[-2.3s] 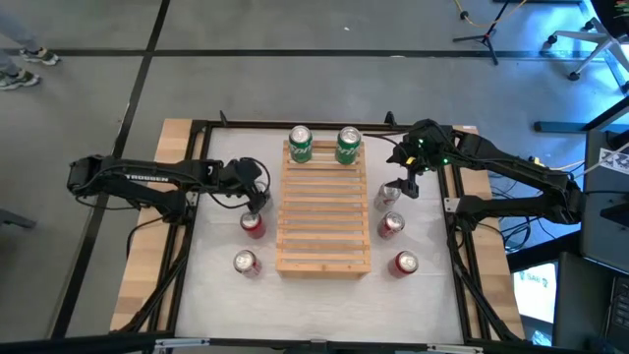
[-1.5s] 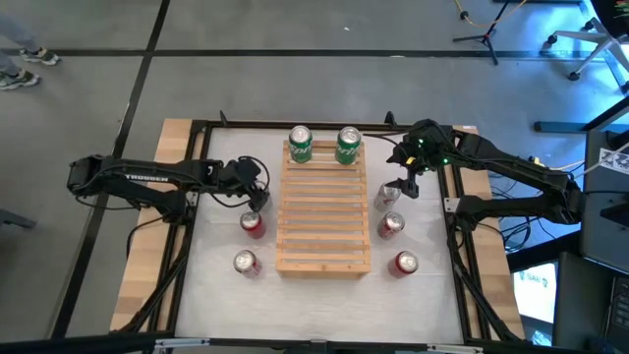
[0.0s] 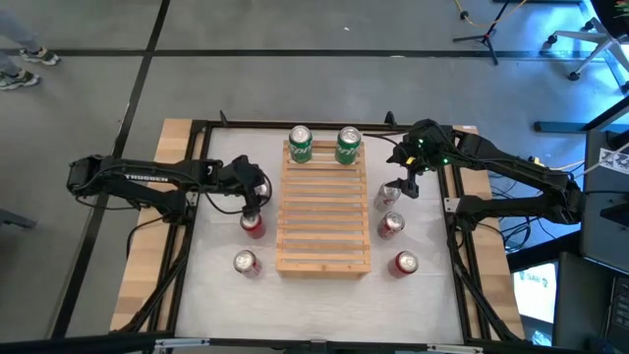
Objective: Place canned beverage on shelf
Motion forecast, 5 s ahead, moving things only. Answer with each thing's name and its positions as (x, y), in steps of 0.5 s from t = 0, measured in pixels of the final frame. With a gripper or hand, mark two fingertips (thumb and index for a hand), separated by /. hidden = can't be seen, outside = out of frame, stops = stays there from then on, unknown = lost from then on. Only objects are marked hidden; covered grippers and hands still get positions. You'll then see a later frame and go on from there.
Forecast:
silver soda can: (261, 196) (261, 196) (261, 196) (261, 196) (261, 196) (261, 196) (262, 195) (265, 193) (273, 187) (283, 183) (295, 182)
robot's left gripper: (263, 180)/(267, 196) (263, 179)/(268, 197) (264, 177)/(270, 198) (262, 178)/(267, 199) (253, 181)/(260, 201) (256, 181)/(263, 200) (257, 183)/(263, 199) (260, 181)/(266, 197) (262, 164)/(268, 181) (273, 166)/(276, 184) (293, 166)/(294, 184)

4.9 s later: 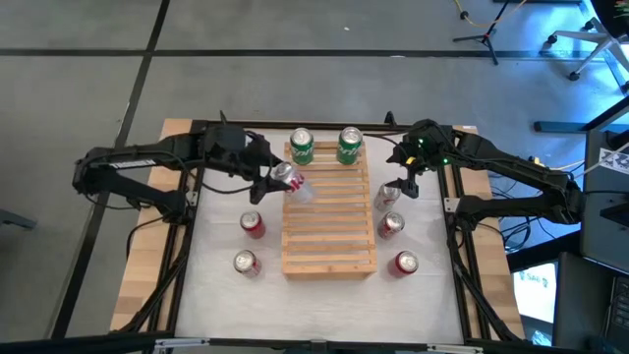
silver soda can: (294, 183) (301, 177) (299, 176) (298, 175) (297, 173) (297, 172) (294, 171) stops
robot's left gripper: (289, 166)/(290, 183) (296, 161)/(299, 178) (293, 160)/(296, 177) (292, 160)/(295, 176) (293, 157)/(296, 174) (292, 157)/(295, 174) (292, 155)/(295, 174) (291, 154)/(296, 174) (292, 153)/(296, 174) (295, 150)/(298, 171) (281, 141)/(284, 163)

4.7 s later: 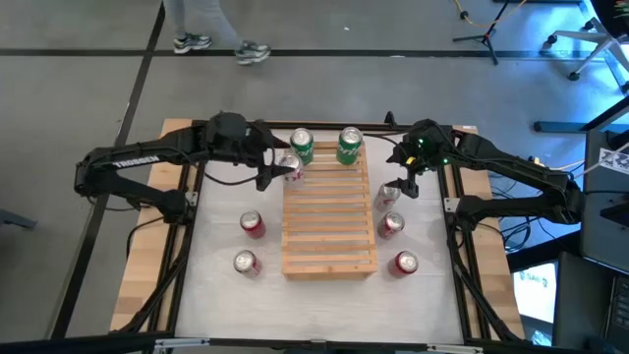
human hand: outside outside outside outside (420, 26)/(414, 30) (547, 39)/(541, 45) (614, 39)/(609, 44) outside outside outside outside
robot's left gripper: (291, 146)/(294, 168) (275, 143)/(277, 165) (262, 164)/(265, 178) (274, 170)/(277, 179) (280, 166)/(282, 175) (288, 169)/(291, 178) (286, 170)/(289, 179) (285, 153)/(289, 162) (289, 160)/(292, 169) (284, 156)/(287, 165) (271, 153)/(275, 163)

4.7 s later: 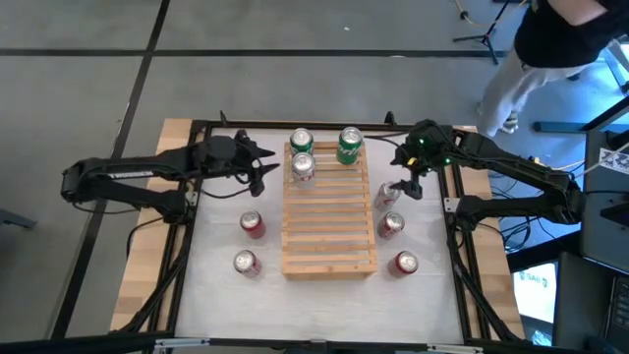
robot's right gripper: (389, 187)/(391, 166) (390, 188)/(392, 166) (394, 189)/(389, 165) (401, 203)/(388, 182) (396, 200)/(382, 179) (397, 203)/(384, 183) (396, 204)/(384, 183) (395, 203)/(383, 182) (394, 201)/(384, 184) (390, 201)/(387, 184) (384, 200)/(386, 183)

